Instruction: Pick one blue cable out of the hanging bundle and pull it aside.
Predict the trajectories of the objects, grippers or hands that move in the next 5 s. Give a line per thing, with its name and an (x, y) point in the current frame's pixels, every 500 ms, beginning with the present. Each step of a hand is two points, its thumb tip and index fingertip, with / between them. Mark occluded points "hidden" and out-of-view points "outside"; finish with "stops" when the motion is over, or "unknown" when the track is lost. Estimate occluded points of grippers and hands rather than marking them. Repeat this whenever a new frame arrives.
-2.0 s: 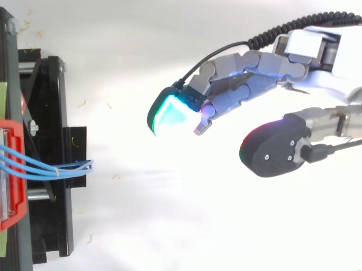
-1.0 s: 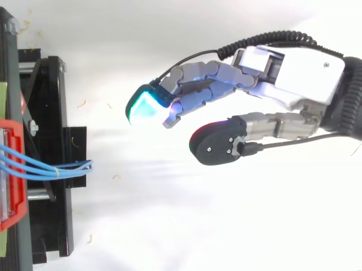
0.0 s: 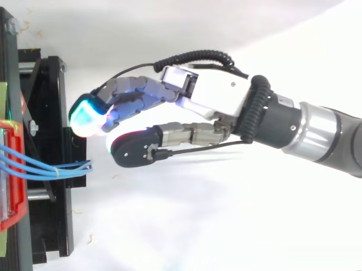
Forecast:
blue cable: (46, 165) (46, 165) (46, 165) (46, 165) (46, 167) (45, 171) (48, 174) (51, 175) (55, 173) (60, 172) (64, 171)
blue cable: (48, 172) (48, 172) (48, 172) (48, 172) (48, 173) (47, 177) (49, 179) (52, 180) (56, 177) (60, 177) (64, 176)
blue cable: (45, 177) (45, 177) (45, 177) (45, 177) (45, 178) (45, 181) (47, 183) (49, 184) (53, 180) (56, 180) (60, 180)
robot hand with glowing fingertips: (108, 147)/(79, 134) (98, 170)/(65, 150) (93, 181)/(58, 160) (82, 187)/(47, 167) (74, 200)/(41, 177) (72, 223)/(45, 194) (68, 223)/(44, 200) (65, 219)/(46, 200) (68, 203)/(56, 188) (68, 203)/(61, 191) (69, 203)/(64, 193)

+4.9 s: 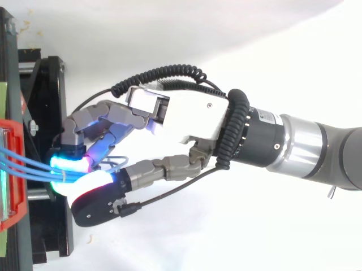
blue cable: (64, 172) (65, 169) (67, 166) (71, 162) (82, 162) (83, 160) (83, 159) (90, 159) (90, 159) (89, 159) (90, 151)
blue cable: (63, 176) (65, 177) (67, 175) (70, 172) (75, 171) (77, 169) (78, 168) (78, 170) (79, 170) (80, 169) (78, 162)
blue cable: (59, 180) (61, 181) (63, 179) (65, 176) (69, 175) (71, 174) (71, 174) (70, 178) (69, 180) (62, 186) (37, 201)
robot hand with glowing fingertips: (69, 203)/(64, 193) (68, 206)/(64, 194) (73, 212)/(68, 194) (71, 199)/(73, 191) (78, 204)/(79, 189) (86, 210)/(85, 186) (76, 186)/(87, 184) (82, 197)/(89, 183) (88, 201)/(93, 184) (90, 197)/(95, 185) (84, 182)/(91, 177)

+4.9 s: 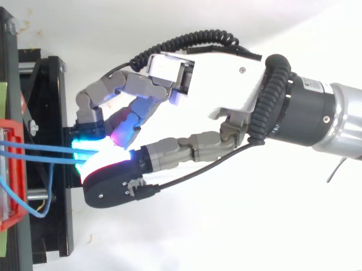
blue cable: (89, 152) (92, 147) (91, 145) (91, 142) (93, 140) (93, 138) (93, 135) (95, 130) stops
blue cable: (78, 162) (77, 161) (70, 162) (63, 163) (50, 180) (48, 189) stops
blue cable: (35, 202) (45, 200) (44, 201) stops
robot hand with glowing fingertips: (81, 179)/(91, 177) (95, 196)/(92, 174) (92, 186)/(93, 171) (89, 176)/(95, 168) (91, 171)/(98, 165) (88, 156)/(100, 163) (88, 150)/(100, 159) (100, 141)/(111, 151) (103, 139)/(113, 151) stops

